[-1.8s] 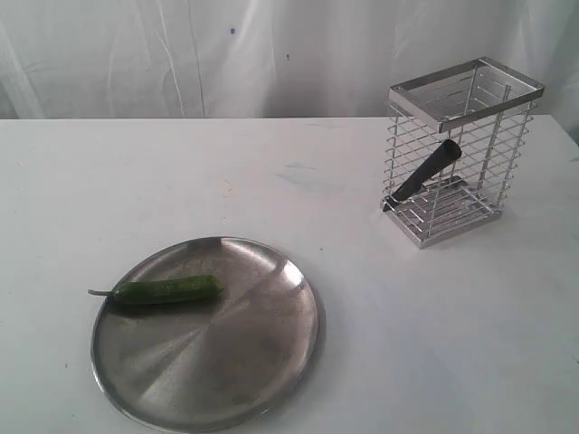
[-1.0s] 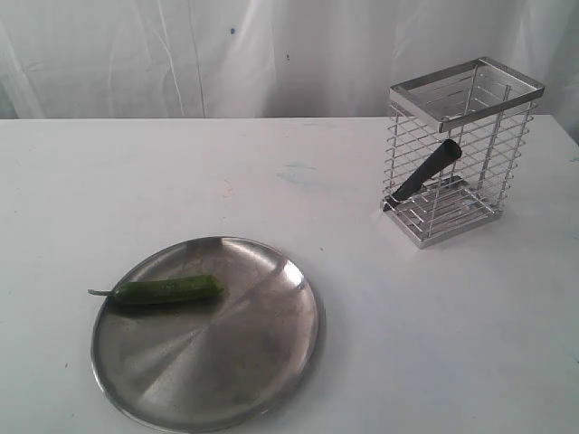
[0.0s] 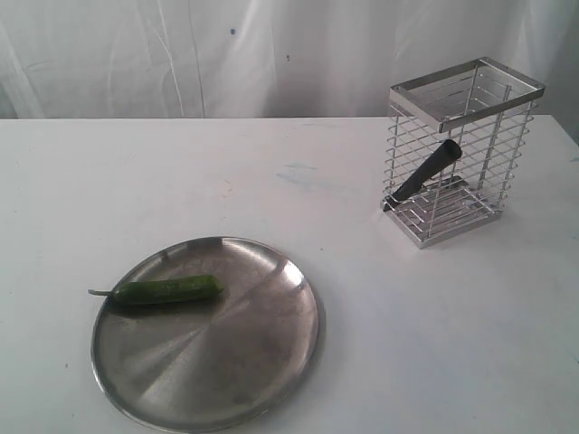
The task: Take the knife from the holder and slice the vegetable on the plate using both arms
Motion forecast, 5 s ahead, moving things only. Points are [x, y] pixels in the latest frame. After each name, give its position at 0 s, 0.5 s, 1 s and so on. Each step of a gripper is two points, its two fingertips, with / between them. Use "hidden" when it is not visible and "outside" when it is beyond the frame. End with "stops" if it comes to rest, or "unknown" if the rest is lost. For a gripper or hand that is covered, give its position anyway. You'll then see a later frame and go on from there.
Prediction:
black-handled knife: [424, 175] [424, 175] [424, 175] [424, 175] [424, 175] [424, 175] [424, 175] [423, 173] [426, 170] [435, 158] [464, 129]
right gripper: outside outside outside outside outside [420, 144]/[458, 146] [416, 160]/[447, 161] [416, 171]/[437, 171] [425, 160]/[441, 161] [439, 142]/[454, 144] [476, 106]/[491, 111]

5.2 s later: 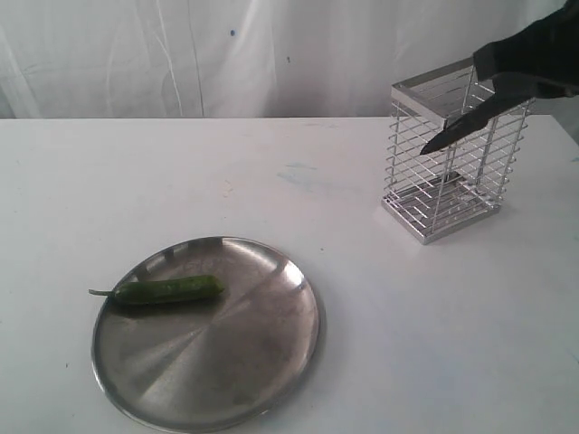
black-handled knife: [480, 115] [422, 113] [330, 140] [355, 264] [353, 282] [315, 264] [282, 242] [275, 217] [313, 213] [359, 208] [323, 227]
right gripper: [497, 89]/[512, 94] [450, 77]/[463, 89] [375, 118]/[376, 132] [397, 254]/[400, 267] [385, 269]/[388, 281] [351, 247]/[354, 257] [320, 223]/[324, 232] [310, 200]/[315, 210] [339, 198]/[344, 208] [374, 206]/[381, 210] [353, 240]/[363, 226]

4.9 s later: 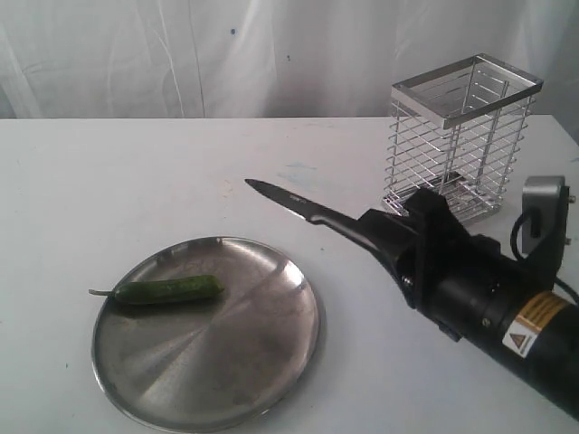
black-handled knife: [327, 218] [303, 262] [299, 307] [279, 312] [259, 316] [264, 324] [275, 333] [286, 342] [286, 342] [297, 322] [311, 297]
green cucumber: [165, 290] [165, 290] [165, 290] [163, 296] [162, 303] [175, 312] [190, 323] [206, 334] [206, 334] [220, 305] [237, 269]
round steel plate: [205, 333] [205, 333] [205, 333] [205, 333] [205, 333] [221, 339] [240, 347] [259, 354] [259, 354] [268, 330] [280, 300]
right gripper: [357, 231]/[367, 217] [337, 276]/[347, 263] [327, 317]/[337, 304] [305, 321]/[315, 309] [283, 326]/[293, 314] [285, 351]/[298, 338] [293, 381]/[310, 368] [301, 411]/[321, 398] [248, 430]/[266, 426] [225, 408]/[242, 401] [210, 376]/[226, 362]

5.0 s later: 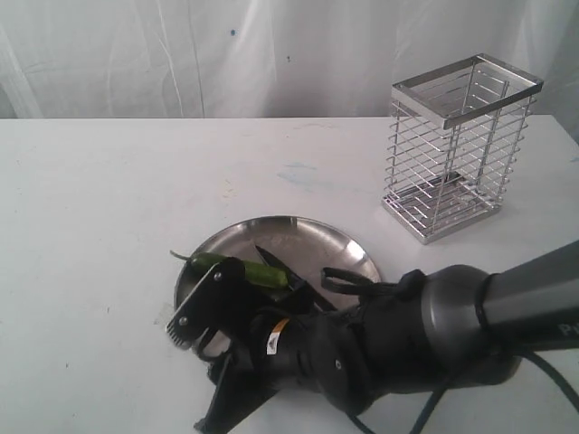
black-handled knife: [311, 297] [323, 292] [328, 290] stops
green cucumber: [237, 269] [242, 260] stops
round steel plate: [280, 300] [285, 290] stops
right gripper: [210, 376]/[226, 362] [241, 374]/[267, 371] [273, 350]/[306, 349] [307, 312]/[344, 307] [333, 284]/[373, 278] [328, 297]/[367, 293] [324, 300]/[364, 295] [319, 306]/[356, 298] [320, 309]/[357, 300] [326, 308]/[349, 299] [332, 309]/[353, 301]

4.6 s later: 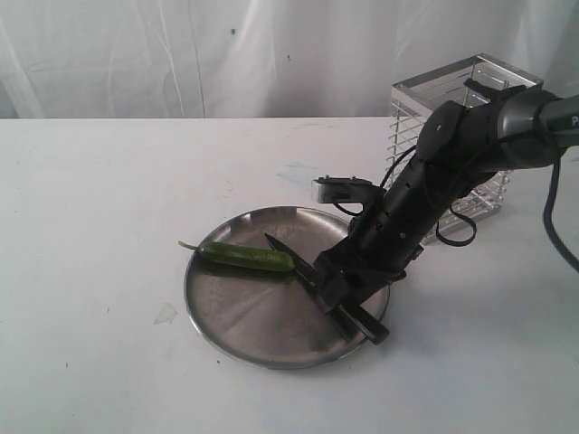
black-handled knife: [328, 290] [332, 289] [336, 289] [351, 249] [372, 301] [374, 316] stops
right gripper: [327, 307]/[347, 299] [333, 310]/[353, 301] [339, 312]/[359, 303] [357, 277]/[377, 269] [379, 330]/[399, 320] [381, 344]/[401, 334] [385, 327]/[408, 322] [393, 304]/[418, 306] [400, 280]/[429, 289] [388, 295]/[412, 304] [369, 324]/[385, 329]

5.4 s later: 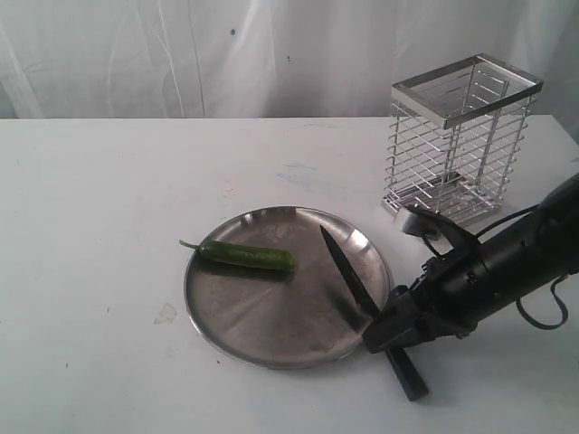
black-handled knife: [374, 315] [374, 315] [368, 322] [384, 265] [499, 276] [439, 276] [389, 279] [374, 285] [335, 261] [335, 267] [367, 268]
right gripper: [365, 340]/[375, 349] [359, 339]/[367, 350] [374, 350]/[379, 361] [381, 295]/[388, 307] [529, 345]/[554, 331] [455, 330]/[479, 319] [395, 321]/[418, 311] [379, 321]/[402, 312] [330, 286]/[353, 282] [331, 295]/[354, 289] [363, 296]/[388, 289]
left gripper: outside outside outside outside outside outside outside [189, 229]/[199, 182] [195, 275]/[234, 219] [205, 259]/[227, 218] [223, 254]/[235, 231]

